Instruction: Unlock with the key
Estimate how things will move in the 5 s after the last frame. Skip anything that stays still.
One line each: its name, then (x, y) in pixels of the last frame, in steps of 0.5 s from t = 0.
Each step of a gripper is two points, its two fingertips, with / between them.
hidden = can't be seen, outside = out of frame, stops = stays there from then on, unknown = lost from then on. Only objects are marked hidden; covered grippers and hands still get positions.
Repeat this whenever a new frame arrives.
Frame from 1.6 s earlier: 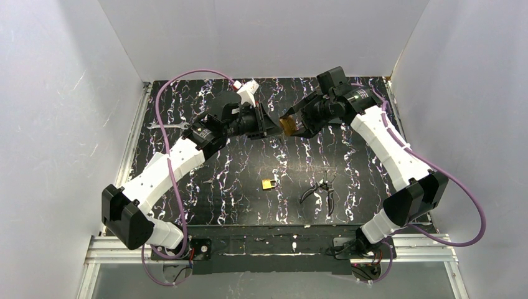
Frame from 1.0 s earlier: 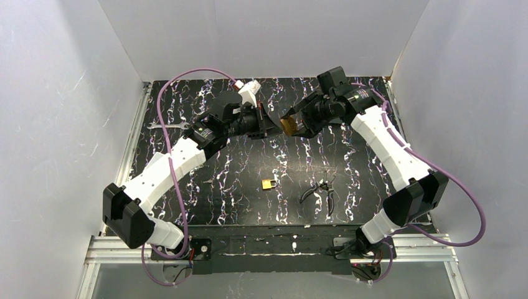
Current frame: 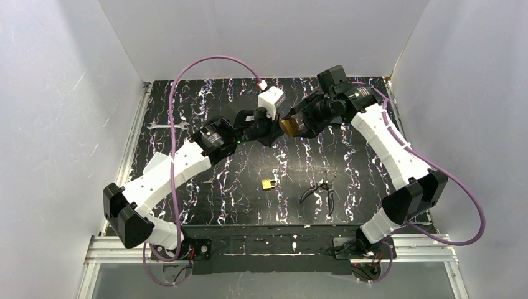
large brass padlock: (293, 126) (292, 126) (291, 126) (290, 125) (291, 125) (293, 126) (295, 126) (295, 124) (295, 122) (291, 125) (281, 134)
silver keys on a ring: (282, 134) hidden hidden hidden (279, 132) (282, 133) (283, 134) (283, 132) (283, 130) (280, 134) (272, 143)
robot's left gripper: (284, 132)/(284, 132) (283, 131)/(283, 131) (283, 131)/(283, 131) (271, 124)/(287, 142) (250, 128)/(270, 135) (267, 125)/(284, 125) (273, 123)/(288, 122) (277, 123)/(290, 122) (286, 120)/(291, 119) (289, 119)/(291, 118) (280, 129)/(281, 128)
robot's right gripper: (284, 119)/(293, 135) (284, 119)/(293, 134) (284, 118)/(293, 134) (282, 119)/(291, 134) (281, 117)/(291, 133) (282, 118)/(292, 133) (285, 118)/(294, 134) (284, 118)/(293, 134) (283, 114)/(292, 130) (285, 113)/(293, 128) (299, 95)/(314, 113)

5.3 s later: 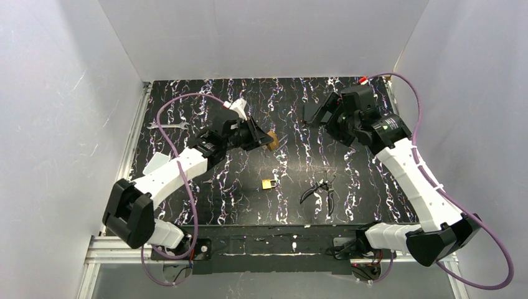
large brass padlock: (275, 140) (267, 149) (267, 147) (270, 144) (268, 144) (268, 144) hidden (268, 144) stops
robot's left gripper: (271, 139)/(272, 138) (262, 147)/(264, 146) (263, 144)/(264, 143) (264, 143)/(272, 135) (247, 137)/(262, 127) (201, 166)/(222, 158) (180, 183)/(199, 171) (167, 198)/(183, 184) (166, 206)/(181, 192) (160, 205)/(177, 193) (159, 205)/(176, 193)
robot's right gripper: (310, 120)/(330, 135) (313, 123)/(334, 137) (314, 124)/(335, 137) (316, 126)/(337, 140) (316, 128)/(336, 141) (267, 159)/(287, 153) (238, 186)/(248, 166) (223, 187)/(226, 171) (215, 188)/(217, 171) (210, 186)/(212, 176) (209, 185)/(210, 178)

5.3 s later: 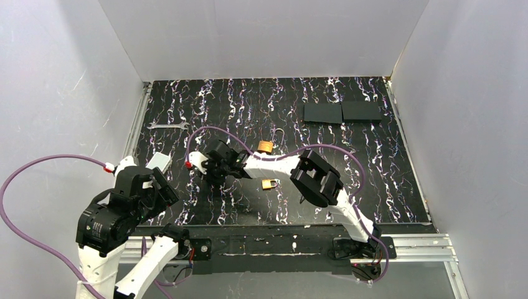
small silver key: (208, 181) (207, 180) (208, 173) (210, 155) (216, 122) (219, 108) (219, 108) (219, 107) (219, 107) (221, 108) (224, 112)
robot's left gripper: (159, 205)/(176, 193) (158, 204)/(176, 192) (165, 197)/(181, 187) (181, 172)/(195, 163) (202, 140)/(205, 134) (215, 111)/(214, 106) (215, 106)/(213, 102) (219, 104)/(217, 102) (218, 107)/(216, 105) stops
robot's right gripper: (208, 183)/(208, 181) (207, 182)/(207, 182) (218, 187)/(218, 187) (212, 148)/(212, 148) (221, 117)/(221, 117) (226, 106)/(226, 106) (225, 105)/(225, 105) (220, 107)/(220, 107) (221, 106)/(221, 106) (222, 104)/(222, 104) (223, 112)/(226, 110)

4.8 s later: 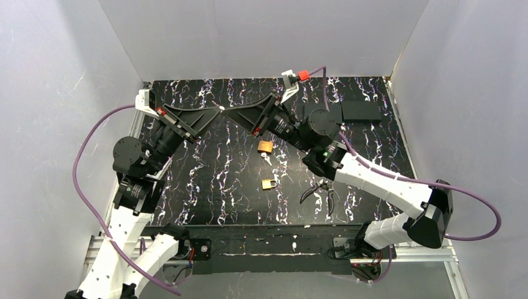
small silver key: (221, 108) (229, 117) (239, 126) (239, 129) (239, 131) (240, 130) (241, 125) (239, 119) (243, 115) (246, 112) (244, 109)
robot's left gripper: (218, 107)/(218, 107) (229, 117)/(229, 117) (241, 131)/(241, 131) (241, 134)/(241, 134) (241, 134)/(241, 134) (241, 134)/(242, 134) (232, 126)/(234, 127) (238, 118)/(242, 117) (244, 116)/(246, 115) (247, 113)/(249, 113) (246, 111)/(247, 110)
robot's right gripper: (224, 111)/(226, 109) (242, 112)/(253, 100) (243, 122)/(248, 112) (241, 126)/(244, 121) (239, 126)/(240, 124) (238, 125)/(238, 125) (249, 109)/(249, 109) (250, 99)/(250, 99) stops

